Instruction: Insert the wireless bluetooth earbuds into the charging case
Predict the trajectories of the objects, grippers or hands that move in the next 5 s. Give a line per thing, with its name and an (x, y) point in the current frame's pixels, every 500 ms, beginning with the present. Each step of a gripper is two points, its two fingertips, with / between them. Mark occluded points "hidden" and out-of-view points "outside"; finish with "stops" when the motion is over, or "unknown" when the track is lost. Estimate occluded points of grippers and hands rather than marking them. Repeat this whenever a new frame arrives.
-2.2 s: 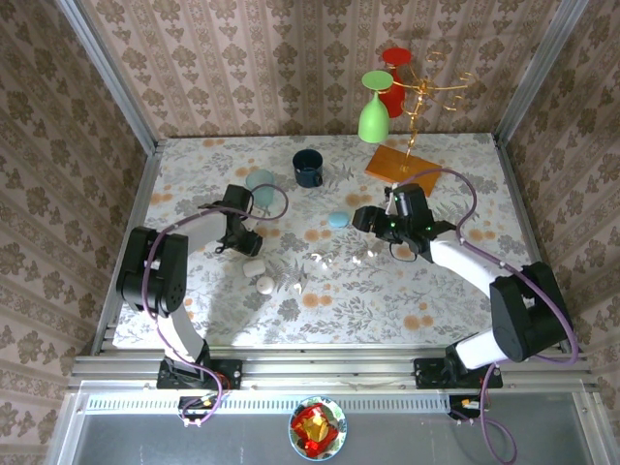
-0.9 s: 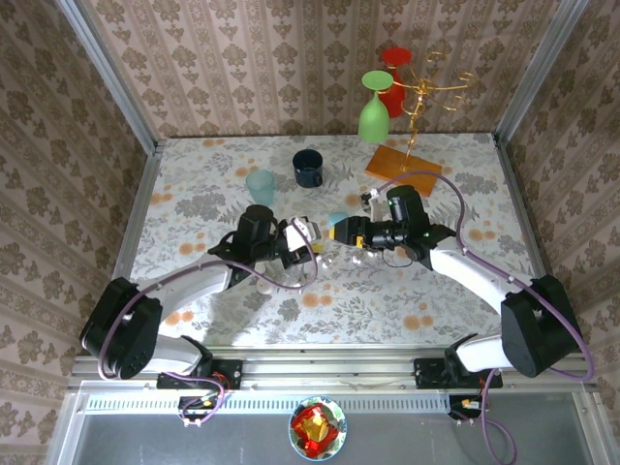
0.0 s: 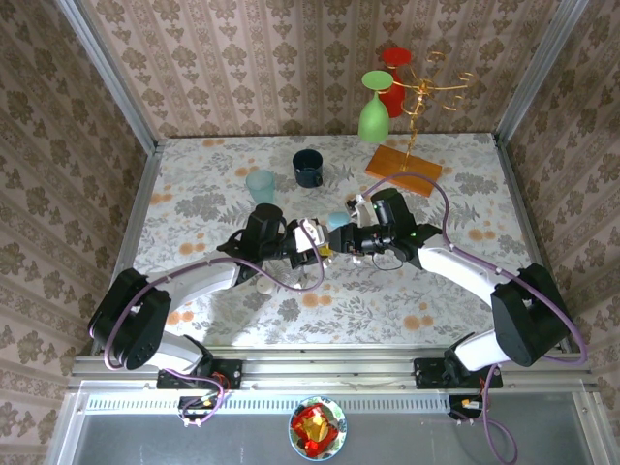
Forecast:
white oval charging case: hidden (323, 227) (315, 210) (314, 202) (314, 203) (313, 204) (313, 205) (313, 206) (312, 217) (311, 228) (310, 229)
robot's left gripper: (327, 234)/(331, 249) (308, 215)/(321, 247) (309, 201)/(320, 234) (314, 195)/(321, 218) (316, 197)/(321, 216) (316, 200)/(319, 215) (315, 200)/(320, 217) (315, 203)/(318, 216) (312, 218)/(315, 230) (311, 227)/(313, 239) (310, 227)/(312, 239)
robot's right gripper: (325, 243)/(331, 244) (327, 229)/(331, 231) (321, 212)/(321, 216) (322, 205)/(320, 209) (321, 205)/(320, 209) (321, 206)/(320, 210) (321, 206)/(320, 211) (321, 207)/(319, 211) (330, 208)/(336, 212) (314, 236)/(328, 224) (313, 235)/(330, 221)

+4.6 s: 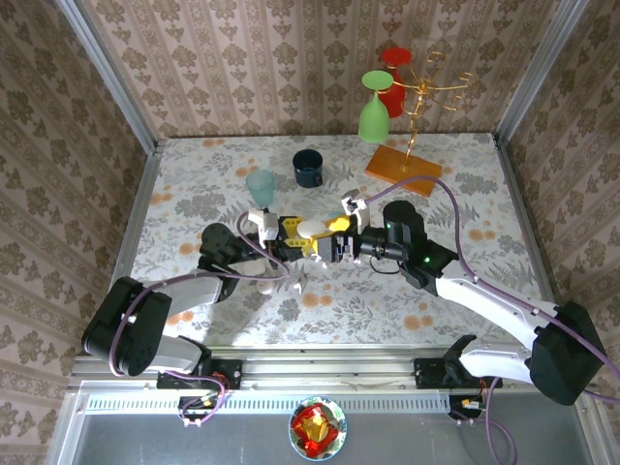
robot's left gripper: (311, 227)/(313, 239) (310, 228)/(312, 240) (311, 234)/(313, 246) (311, 234)/(313, 246) (311, 234)/(313, 246) (310, 234)/(311, 245) (310, 234)/(311, 245) (312, 239)/(312, 250) (315, 243)/(315, 255) (317, 241)/(316, 258) (319, 235)/(317, 258)
robot's right gripper: (312, 238)/(327, 224) (314, 233)/(331, 219) (317, 220)/(336, 209) (317, 218)/(336, 209) (316, 222)/(335, 210) (309, 238)/(326, 218) (310, 241)/(328, 219) (316, 228)/(333, 210) (318, 232)/(321, 227) stops

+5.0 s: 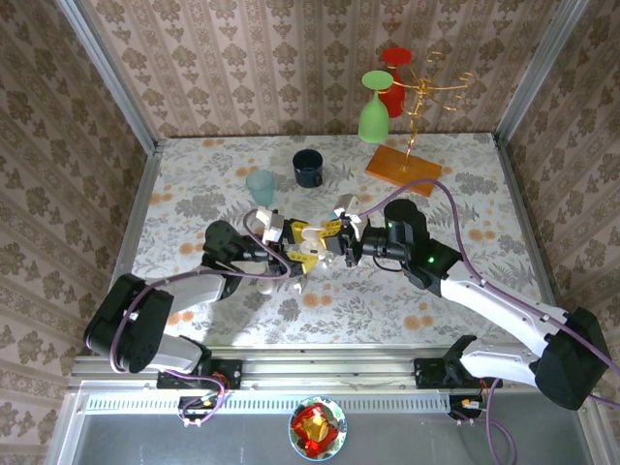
white oval charging case: (313, 241) (315, 240) (315, 239) (316, 239) (307, 233) (296, 226) (286, 220) (279, 217) (272, 215) stops
robot's left gripper: (319, 235)/(317, 258) (319, 238)/(317, 255) (319, 237)/(317, 256) (319, 241)/(317, 253) (313, 231)/(314, 242) (306, 228)/(308, 239) (284, 223)/(289, 232) (272, 217)/(278, 226) stops
robot's right gripper: (319, 233)/(319, 231) (321, 229)/(322, 228) (321, 229)/(321, 228) (320, 229)/(322, 226) (328, 231)/(342, 210) (363, 226)/(384, 222) (359, 247)/(381, 242) (350, 255)/(366, 246) (352, 260)/(363, 252) stops

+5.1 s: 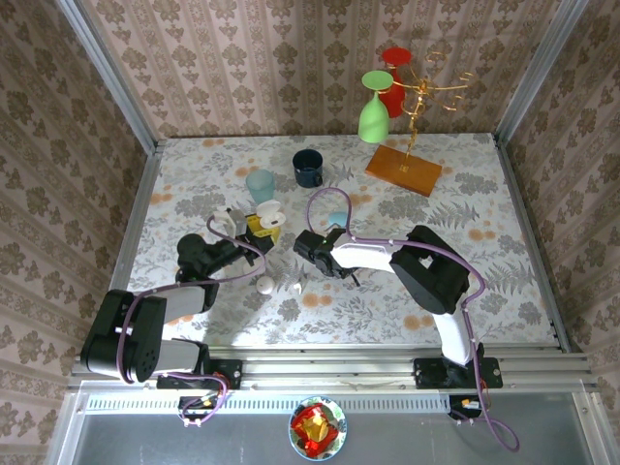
white oval charging case: (270, 214) (270, 214) (280, 217) (301, 218) (320, 220) (329, 222) (330, 221) (328, 220) (312, 222) (286, 226) (271, 226)
white earbud: hidden hidden hidden hidden hidden hidden hidden hidden (316, 228) (291, 232) (277, 233)
robot's left gripper: (272, 219)/(278, 227) (272, 219)/(278, 227) (281, 221)/(287, 230) (304, 221)/(311, 230) (320, 223)/(327, 232) (330, 225)/(336, 235) (329, 222)/(336, 232) (329, 222)/(335, 231) (312, 225)/(319, 234) (280, 228)/(289, 236) (271, 229)/(280, 237)
robot's right gripper: (356, 258)/(361, 254) (359, 257)/(363, 254) (353, 246)/(359, 244) (349, 230)/(354, 229) (333, 225)/(337, 224) (324, 224)/(329, 223) (325, 224)/(329, 224) (326, 224)/(337, 223) (357, 223)/(372, 222) (361, 247)/(376, 240) (365, 252)/(375, 242)

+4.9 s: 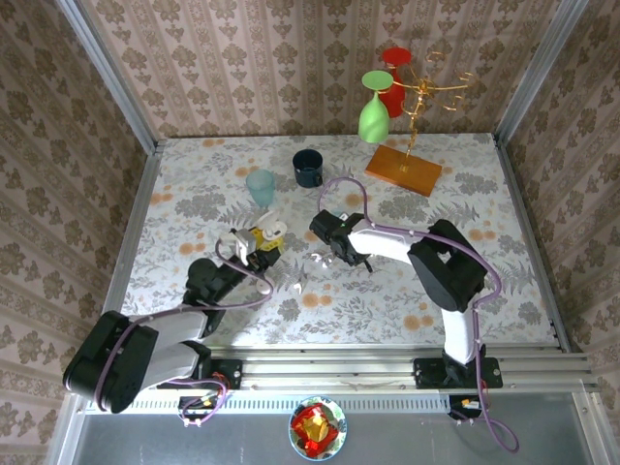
white oval charging case: (271, 226) (269, 228) (271, 229) (280, 235) (299, 234) (321, 234) (328, 234) (328, 234) (328, 234) (328, 233) (331, 229)
white earbud: (277, 232) (275, 234) (277, 235) (285, 243) (303, 241) (325, 242) (331, 242) (331, 242) (331, 242) hidden hidden
robot's left gripper: (272, 229)/(280, 236) (270, 231)/(278, 239) (270, 232)/(279, 240) (279, 239)/(287, 247) (299, 237)/(303, 247) (323, 236)/(325, 248) (329, 237)/(330, 249) (329, 237)/(330, 248) (329, 237)/(331, 248) (328, 234)/(331, 245) (329, 226)/(333, 237)
robot's right gripper: (362, 250)/(373, 241) (370, 254)/(378, 246) (371, 252)/(375, 248) (366, 247)/(371, 244) (349, 237)/(354, 234) (335, 236)/(338, 233) (335, 238)/(339, 236) (333, 239)/(342, 234) (331, 226)/(343, 218) (331, 233)/(342, 227) (347, 224)/(357, 231)

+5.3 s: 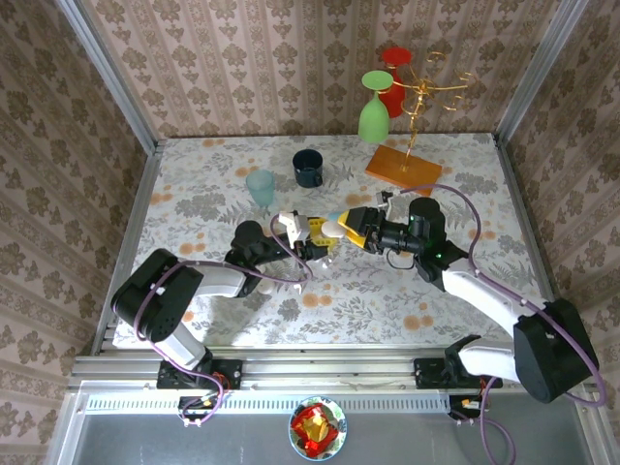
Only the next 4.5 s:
white oval charging case: (333, 229) (330, 225) (352, 220) (360, 229) (368, 239) (373, 244) stops
robot's left gripper: (332, 227)/(336, 238) (330, 223)/(335, 235) (310, 222)/(327, 253) (274, 238)/(302, 259) (247, 250)/(279, 262) (242, 262)/(269, 268) (254, 281)/(278, 285) (259, 280)/(273, 282) (262, 258)/(275, 256) (264, 239)/(273, 231)
robot's right gripper: (339, 219)/(344, 230) (339, 220)/(340, 224) (359, 216)/(361, 220) (375, 235)/(380, 240) (381, 224)/(395, 236) (385, 222)/(401, 232) (385, 222)/(401, 233) (385, 223)/(401, 234) (380, 222)/(397, 230) (344, 244)/(364, 234)

